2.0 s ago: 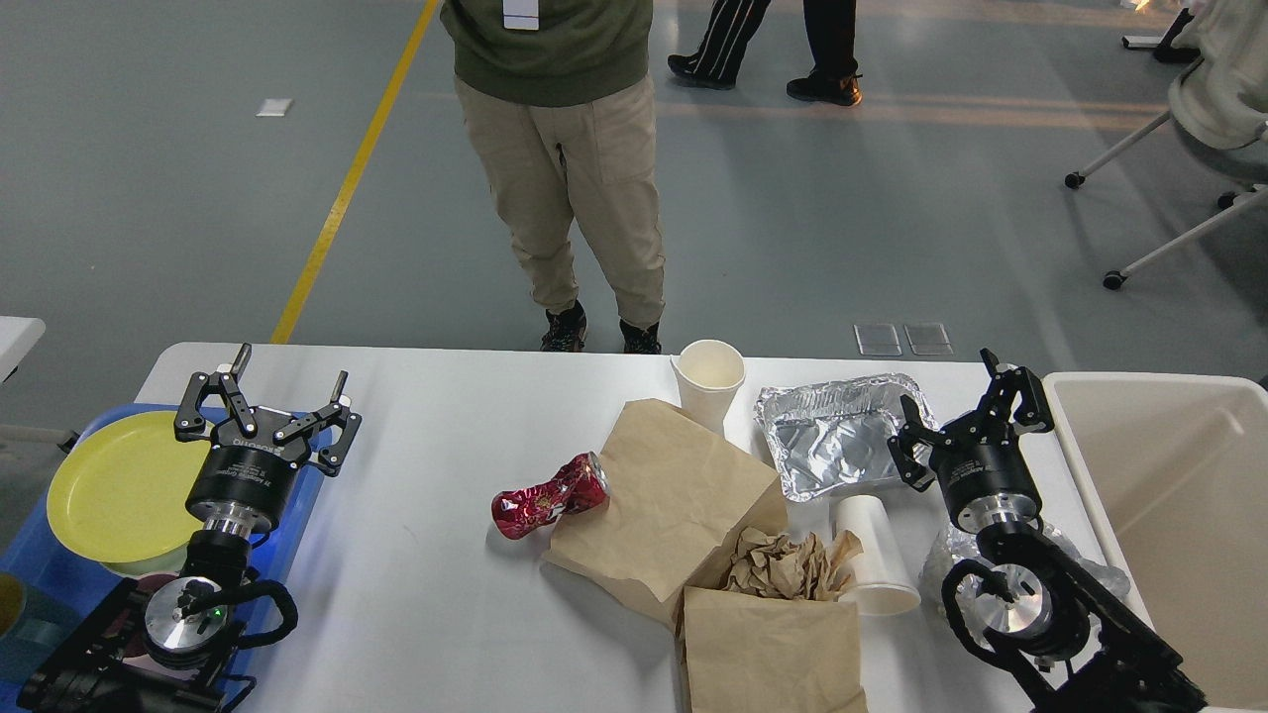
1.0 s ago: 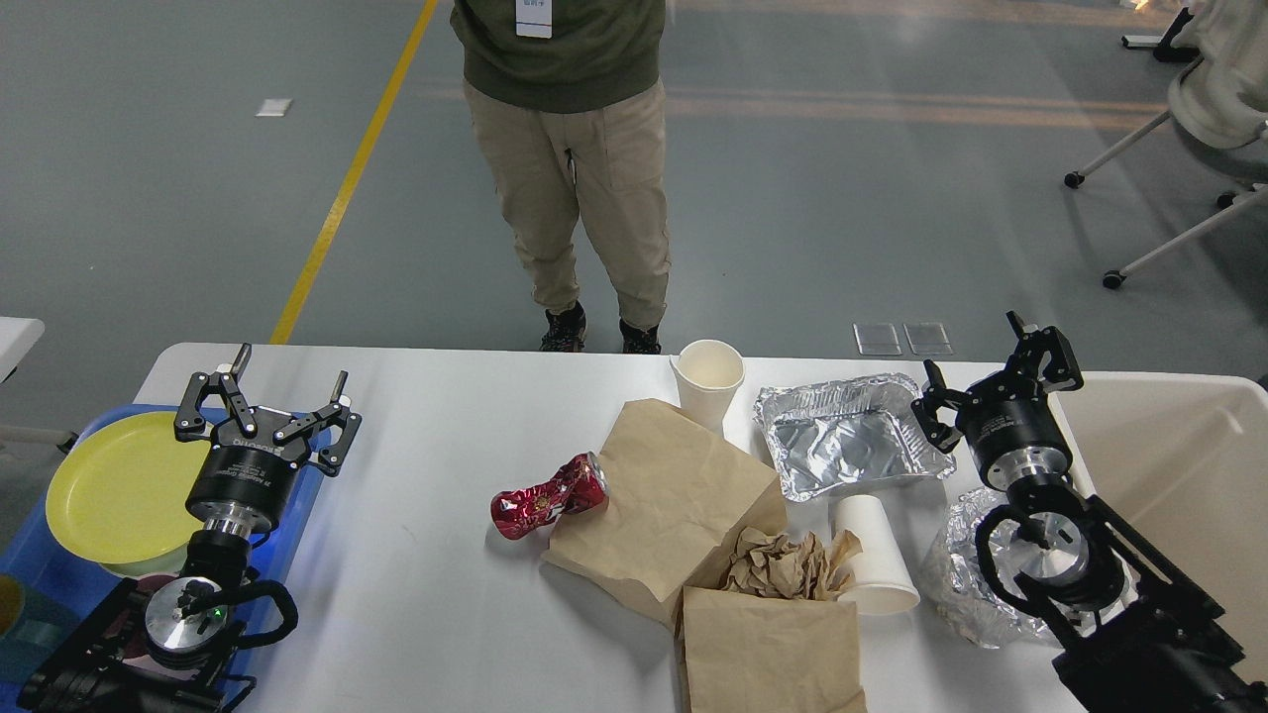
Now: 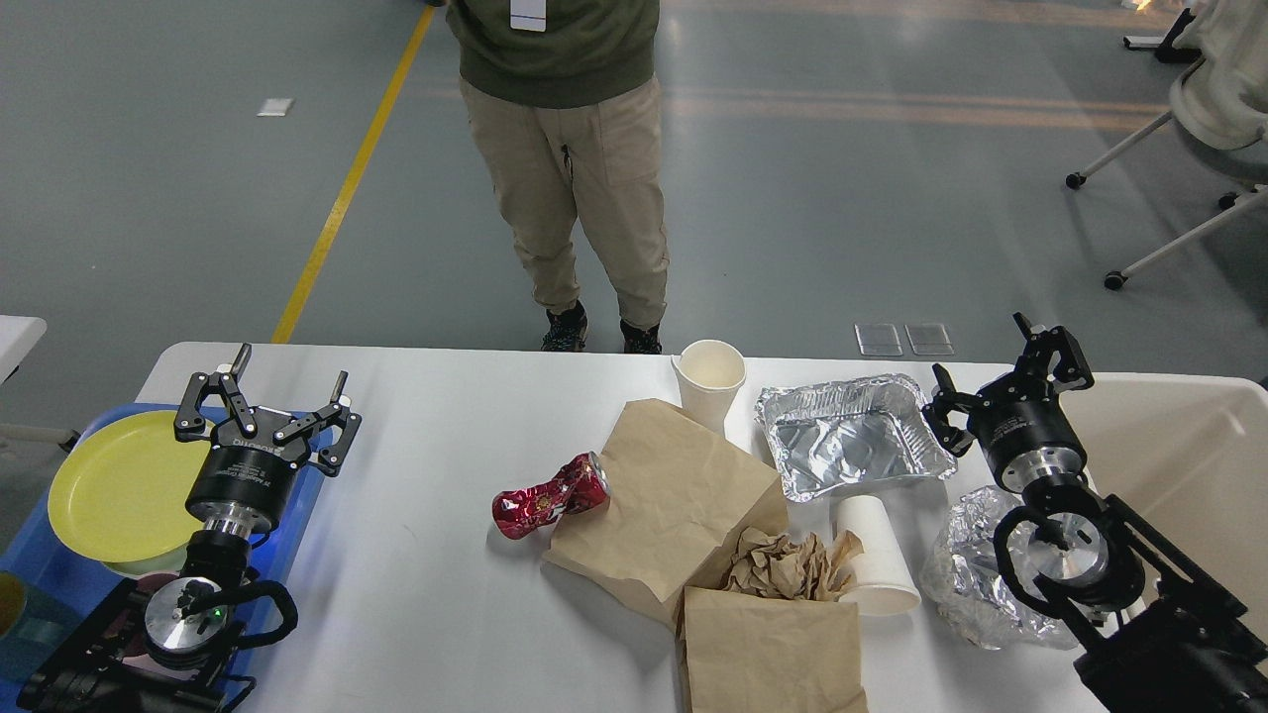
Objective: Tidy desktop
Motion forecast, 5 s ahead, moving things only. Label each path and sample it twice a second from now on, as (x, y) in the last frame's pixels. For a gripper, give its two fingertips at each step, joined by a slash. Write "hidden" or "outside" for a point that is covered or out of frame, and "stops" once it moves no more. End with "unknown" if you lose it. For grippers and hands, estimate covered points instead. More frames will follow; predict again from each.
flat brown paper bag: (773, 669) (773, 669) (773, 669) (773, 669) (773, 669) (773, 669) (773, 669) (773, 669) (773, 670) (771, 678) (788, 695)
robot's right gripper: (1017, 317)/(944, 363) (1009, 304)/(936, 351) (1012, 266)/(941, 319) (914, 278)/(924, 347) (882, 323)/(956, 359) (906, 427)/(1020, 427) (914, 457)/(1028, 470) (836, 612)/(934, 634) (811, 701)/outside outside outside

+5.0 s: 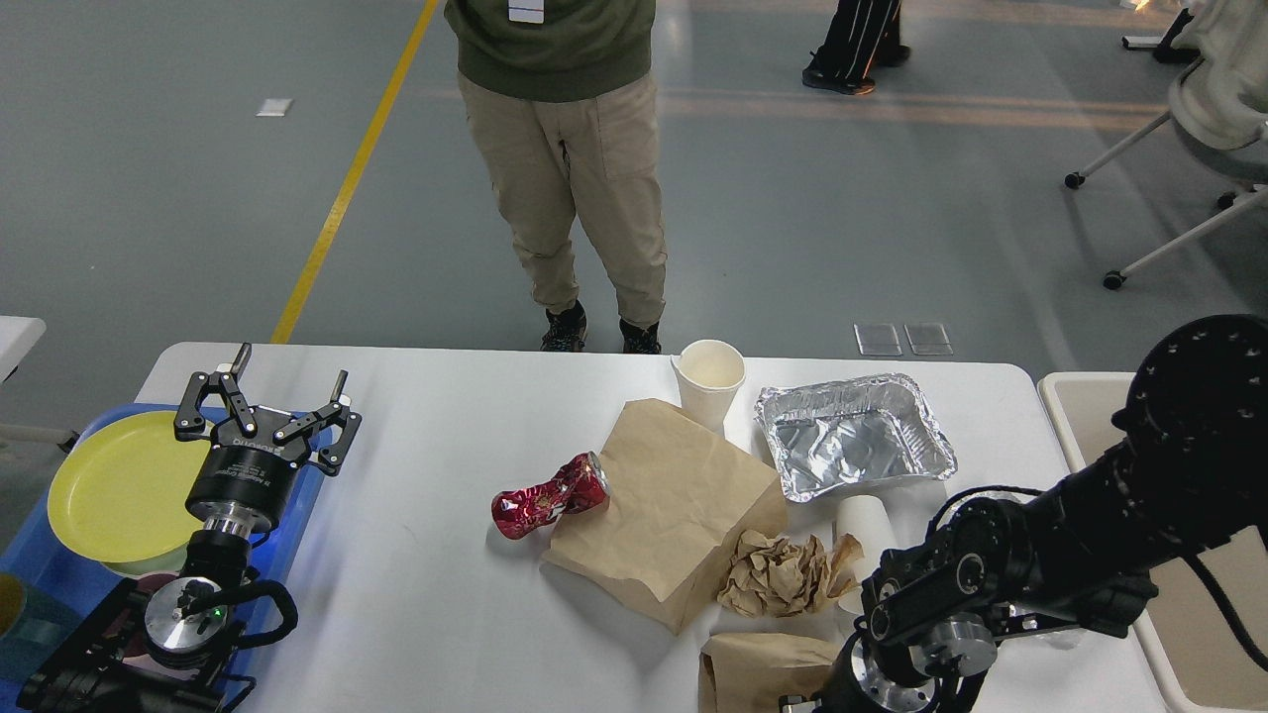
flat brown paper bag: (785, 697) (863, 643) (940, 589) (998, 498) (1167, 444) (1243, 554) (1234, 575) (1216, 580) (1198, 604) (1183, 616) (1176, 609)
robot's right gripper: outside outside (965, 670)/(965, 670) (1025, 512)/(1025, 512) (1226, 443)/(1226, 443) outside outside (1212, 619)/(1239, 641) (1199, 595)/outside (1230, 580)/outside (1189, 453)/outside

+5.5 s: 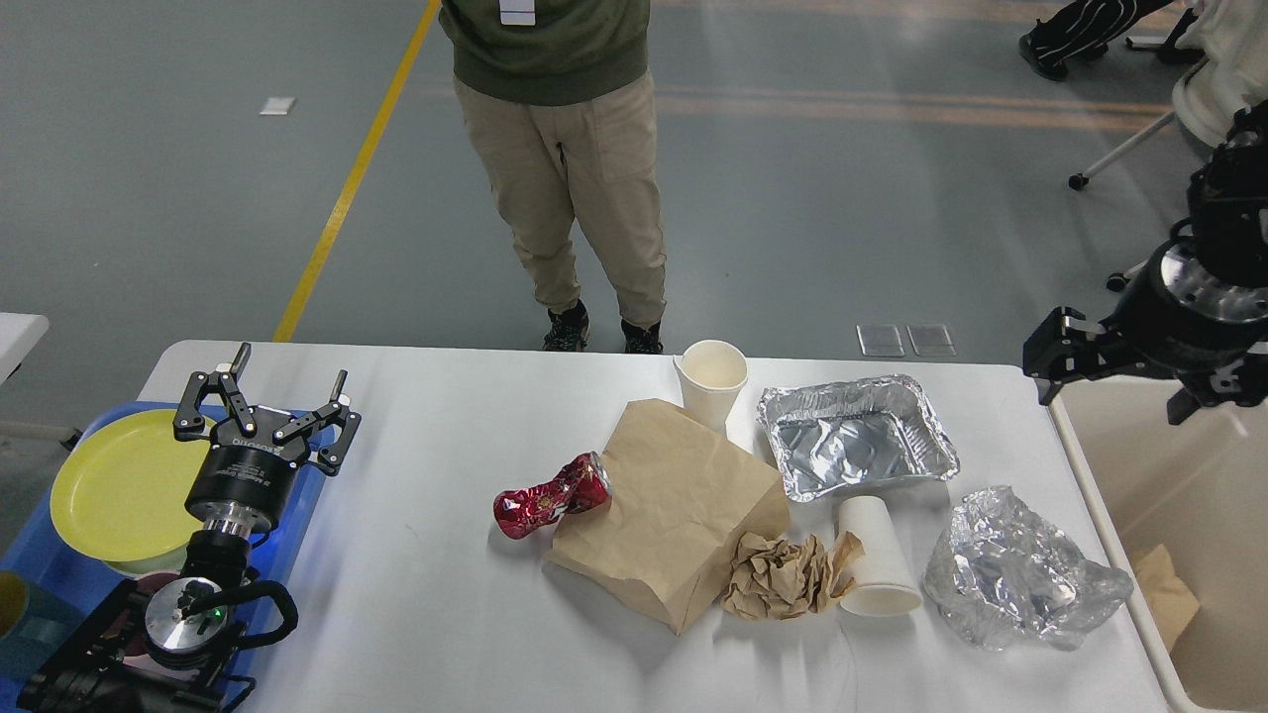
large brown paper bag: (666, 511) (666, 511) (666, 511) (666, 511) (666, 511) (668, 522) (691, 543) (721, 530) (773, 439) (867, 427) (1008, 373)
crushed red can: (549, 497) (549, 497) (549, 497) (549, 497) (549, 497) (555, 501) (581, 519) (581, 537) (569, 565) stops
crumpled brown paper ball: (789, 576) (789, 576) (789, 576) (789, 576) (789, 576) (790, 580) (823, 592) (843, 611) stops
white paper cup: (872, 557) (872, 557) (872, 557) (872, 557) (872, 557) (872, 557) (886, 557) (898, 555) stops
robot's right gripper: (1040, 388)/(1159, 405) (866, 406)/(989, 412) (774, 469)/(875, 484) (710, 497)/(781, 532) (685, 515)/(747, 555) (702, 543)/(705, 546) (740, 582)/(740, 582) (773, 531)/(773, 531) (840, 445)/(840, 445) (973, 426)/(973, 426) (1098, 373)/(1098, 373)

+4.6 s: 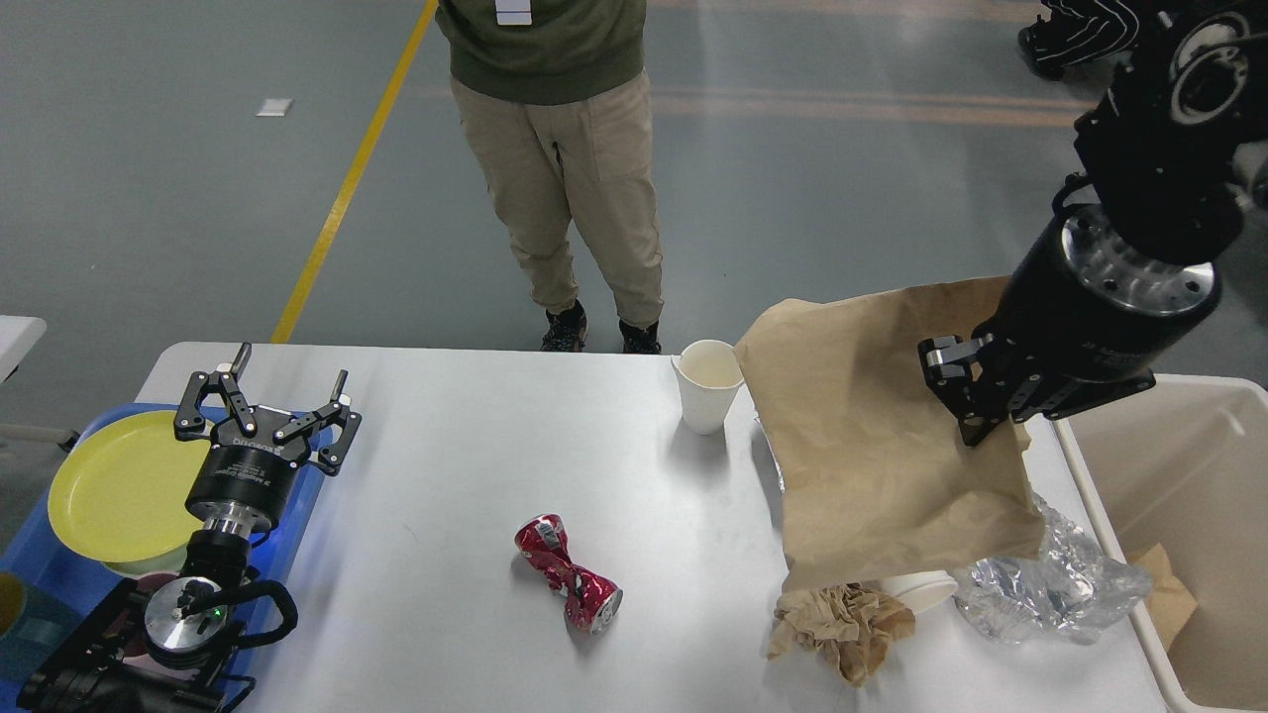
large brown paper bag: (894, 432) (1037, 394) (1151, 476) (1224, 539) (1204, 573) (1196, 612) stops
robot's right gripper: (968, 424)/(968, 424) (1185, 379)/(1185, 379) outside outside (1229, 630)/(1232, 632) (1198, 605)/outside (1218, 536)/outside (1104, 378)/(1216, 399) (982, 374)/(1107, 378) (954, 427)/(1074, 426) (1057, 476)/(1160, 507)

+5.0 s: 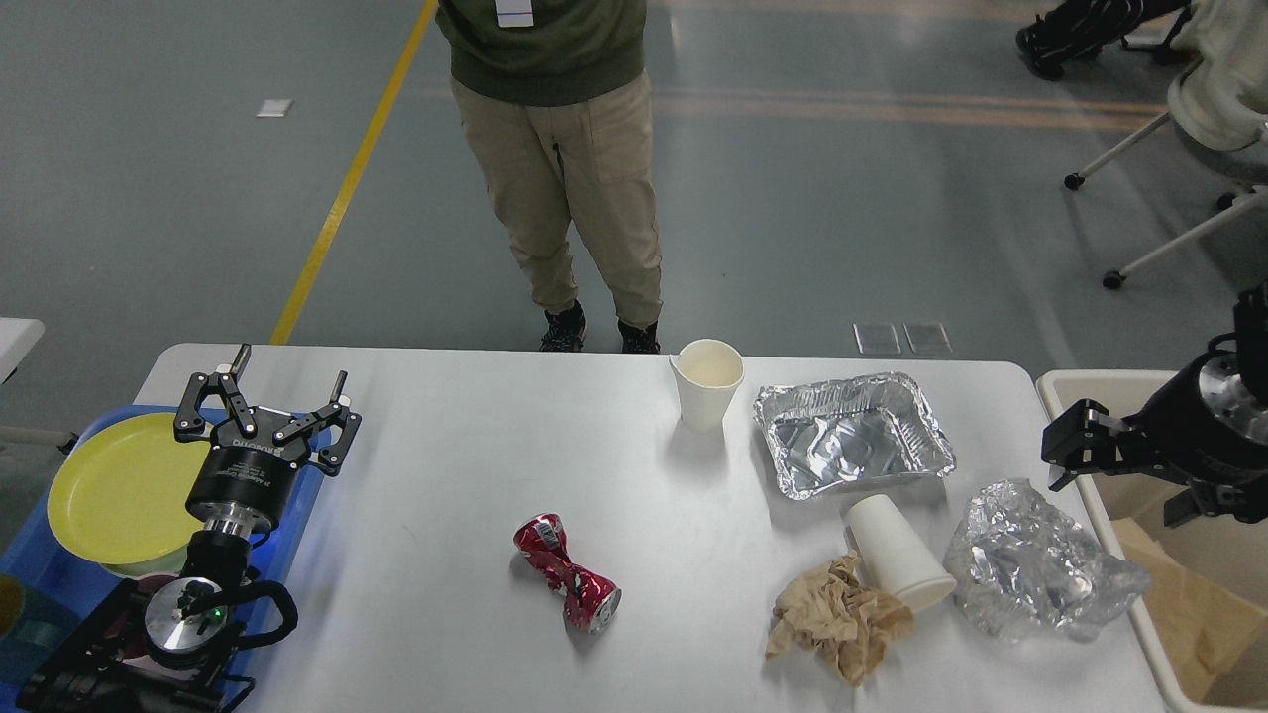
crumpled aluminium foil: (1042, 564) (1042, 564) (1043, 563) (1045, 560) (1047, 558) (1068, 550) (1166, 492) (1245, 473) (1263, 511) (1228, 544) (1207, 562)
robot's right gripper: (1052, 469)/(1156, 497) (1017, 535)/(1090, 603) (1035, 571)/(1085, 656) (1022, 604)/(1043, 647) (1034, 630)/(1034, 630) (1050, 629)/(1050, 629) (1190, 580)/(1190, 580) outside outside outside (1221, 612)/outside

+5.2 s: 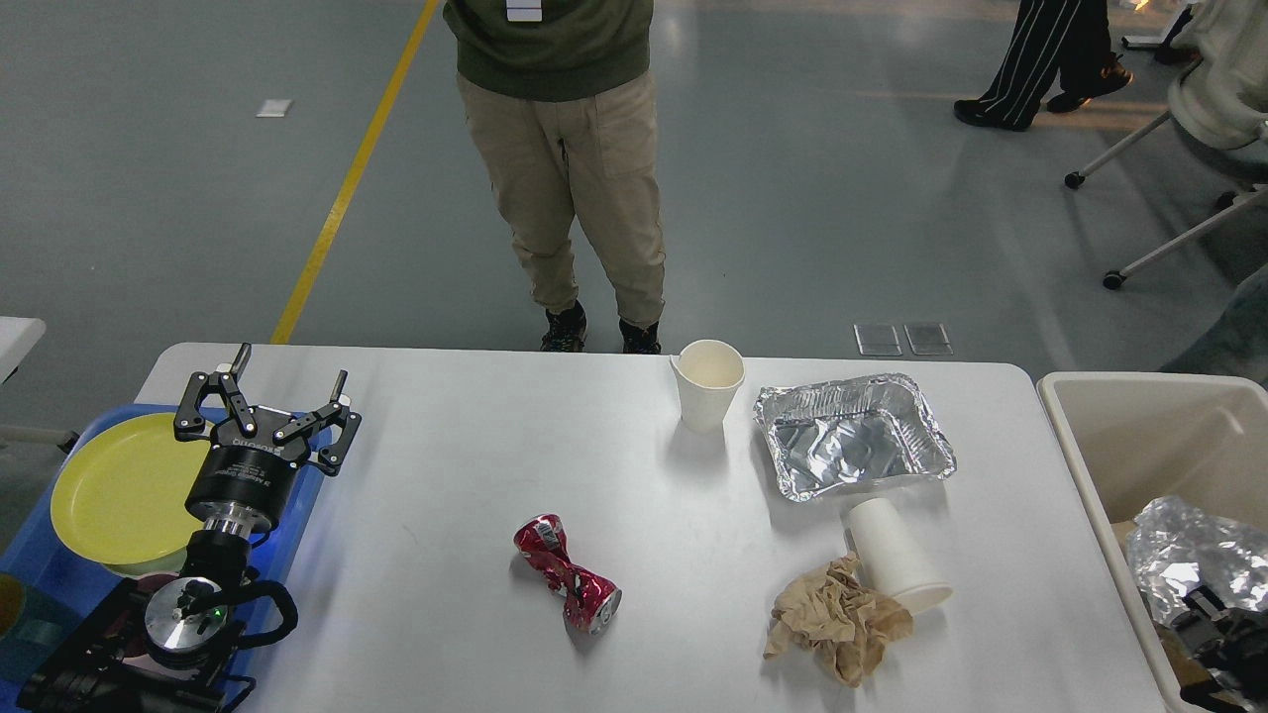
crumpled aluminium foil: (1205, 566) (1171, 591) (1156, 593) (1155, 594) (1155, 594) (1155, 594) (1155, 594) (1155, 594) hidden hidden hidden
robot's right gripper: (1223, 607)/outside (1223, 593)/outside (1176, 499)/outside (1048, 393)/(1169, 403) (952, 461)/(1078, 446) (946, 434)/(1070, 426) (839, 381)/(934, 394) (776, 418)/(850, 408) (758, 455)/(826, 442) (762, 466)/(818, 458) (766, 465)/(811, 460)

